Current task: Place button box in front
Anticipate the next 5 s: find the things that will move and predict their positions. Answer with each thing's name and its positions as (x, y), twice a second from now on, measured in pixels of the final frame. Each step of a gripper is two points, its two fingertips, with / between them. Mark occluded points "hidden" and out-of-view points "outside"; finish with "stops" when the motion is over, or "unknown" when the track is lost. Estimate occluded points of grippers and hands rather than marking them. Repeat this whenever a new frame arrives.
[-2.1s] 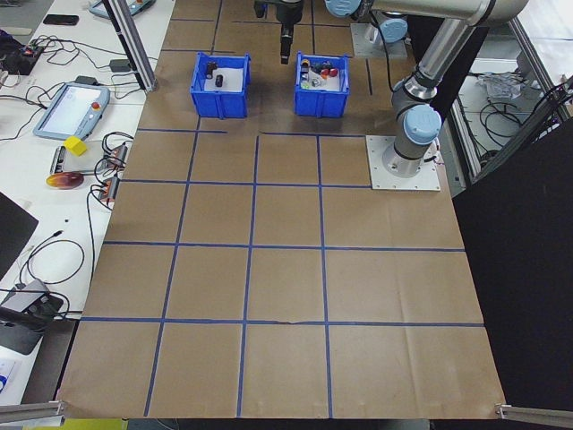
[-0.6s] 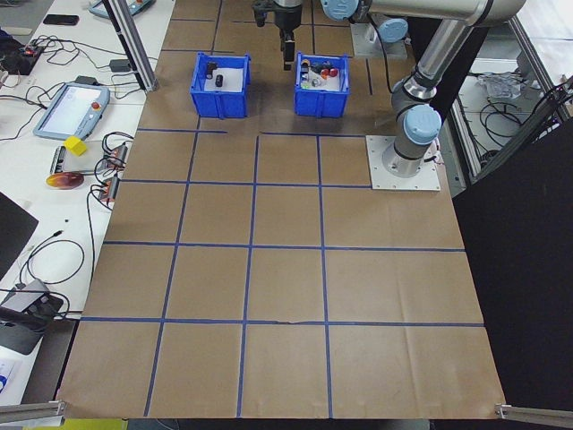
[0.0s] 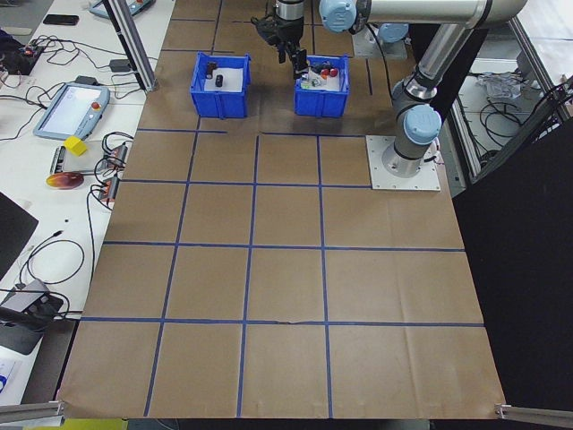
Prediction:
blue bin of colored buttons: (321, 86) (321, 86) (321, 86) (321, 86) (321, 86) (321, 86) (320, 84) (319, 83) (311, 81) (278, 80) (249, 78)
blue bin with black parts: (220, 86) (220, 86) (220, 86) (220, 86) (220, 86) (220, 81) (217, 64) (214, 47) (216, 30) (233, 13) (248, 4)
left gripper: outside outside outside (237, 62)/(260, 63) (239, 74)/(258, 75) (239, 77)/(256, 78) (238, 57)/(250, 58) (236, 37)/(245, 37) (235, 21)/(241, 21) outside outside
right gripper: (299, 78)/(282, 63) (318, 77)/(296, 68) (336, 76)/(311, 73) (346, 76)/(322, 76) (347, 78)/(331, 77) (348, 78)/(338, 77) (347, 76)/(339, 76) (346, 74)/(340, 74) (339, 72)/(333, 72) (307, 71)/(301, 71) (277, 69)/(271, 69)

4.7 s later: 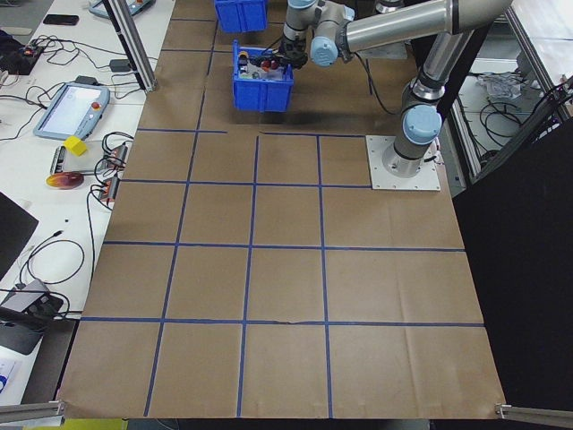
blue bin of colored buttons: (262, 79) (237, 77) (220, 76) stops
blue bin with black parts: (241, 5) (254, 3) (265, 1) (271, 3) (277, 5) (283, 12) (289, 19) (295, 28) (302, 41) (309, 53) (310, 60)
left gripper: outside outside outside outside outside outside outside (314, 18)/(319, 18) (321, 30)/(326, 30) (328, 43)/(334, 43) (329, 50)/(335, 50)
right gripper: (292, 70)/(286, 70) (265, 68)/(259, 68) (247, 68)/(241, 68) (249, 69)/(238, 69) (250, 71)/(236, 70) (260, 63)/(244, 59) (271, 54)/(254, 46) (279, 51)/(263, 39) (279, 59)/(272, 48) (278, 67)/(280, 56) (276, 68)/(279, 56)

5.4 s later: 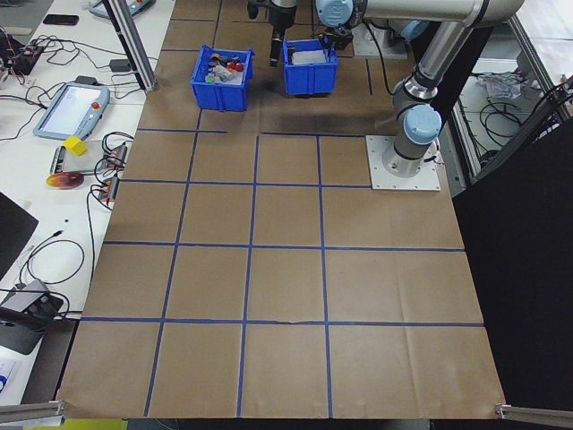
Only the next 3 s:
left gripper: (329, 55)/(335, 55) (324, 52)/(336, 53) (319, 49)/(337, 51) (316, 47)/(338, 50) outside outside outside

